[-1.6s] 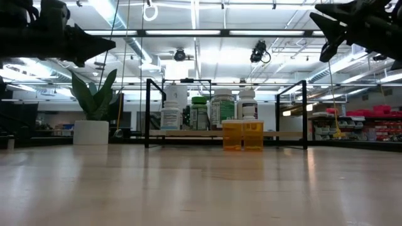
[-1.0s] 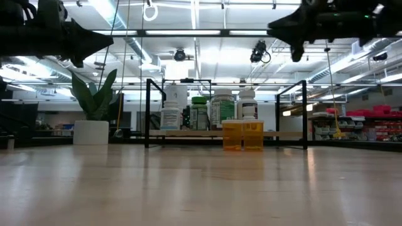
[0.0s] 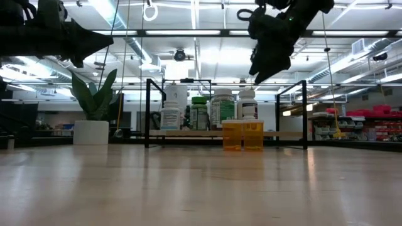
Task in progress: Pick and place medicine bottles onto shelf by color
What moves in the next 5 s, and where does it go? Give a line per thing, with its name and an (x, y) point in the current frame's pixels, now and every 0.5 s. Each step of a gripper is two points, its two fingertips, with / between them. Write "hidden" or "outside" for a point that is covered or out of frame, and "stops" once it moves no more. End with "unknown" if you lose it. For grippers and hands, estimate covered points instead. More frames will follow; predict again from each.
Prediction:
robot's right gripper: (250, 74)/(256, 83) (249, 82)/(255, 89) (252, 83)/(255, 90) (248, 105)/(250, 108) (249, 107)/(253, 109) (240, 108)/(243, 109) (245, 114)/(246, 115) (250, 132)/(250, 130) (253, 143)/(254, 141) stops

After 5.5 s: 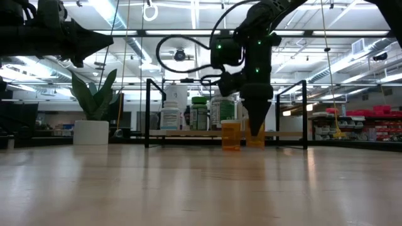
orange pill bottle: (255, 132) (259, 124) (263, 116) (267, 107) (271, 115) (272, 117) stops
robot's right gripper: (254, 136)/(254, 135) (264, 107)/(264, 109) (267, 109)/(269, 110) (264, 111)/(266, 112) (267, 119)/(269, 120) (270, 120)/(272, 121) (269, 119)/(272, 121) (268, 119)/(272, 121) (263, 109)/(267, 111) (256, 94)/(256, 94) (271, 113)/(269, 107)

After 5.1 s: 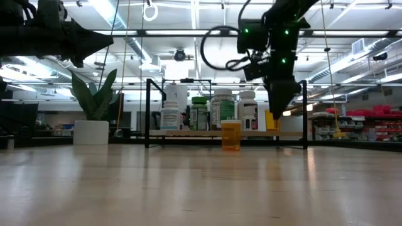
robot's right gripper: (275, 119)/(272, 113) (276, 125)/(275, 118) (277, 125)/(275, 119) (274, 126)/(273, 119) (246, 100)/(248, 99) (218, 80)/(222, 83) (194, 51)/(198, 61) (179, 49)/(184, 59) (202, 87)/(205, 90) (217, 112)/(220, 111) (223, 127)/(227, 123)

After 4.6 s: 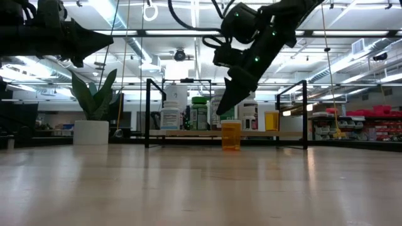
orange pill bottle: (231, 135) (231, 135) (231, 135) (233, 134) (242, 119) (258, 111) (269, 112) (273, 110) (275, 112) (278, 117) (279, 118)
robot's right gripper: (217, 114)/(221, 113) (223, 127)/(227, 123) (224, 129)/(229, 126) (224, 126)/(228, 125) (233, 115)/(236, 114) (256, 102)/(262, 102) (260, 105)/(272, 104) (264, 104)/(278, 104) (265, 107)/(280, 103) (269, 113)/(284, 109) (269, 114)/(286, 110)

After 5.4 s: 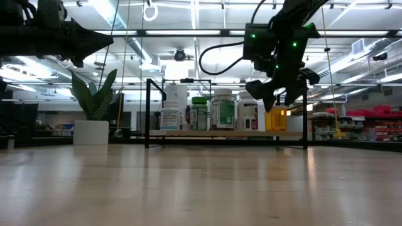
robot's left gripper: (114, 41)/(113, 40) (114, 42)/(113, 40) (114, 41)/(113, 40) (114, 41)/(113, 40) (114, 41)/(113, 40) (114, 41)/(113, 40) (114, 41)/(113, 40) (114, 41)/(113, 40) (110, 56)/(109, 55) (109, 61)/(109, 60) (108, 56)/(107, 56)
robot's right gripper: (267, 112)/(286, 107) (254, 103)/(272, 99) (240, 54)/(252, 58) (273, 22)/(275, 33) (299, 16)/(295, 30) (309, 35)/(303, 48) (312, 49)/(306, 61) (308, 64)/(304, 76) (307, 63)/(303, 74) stops

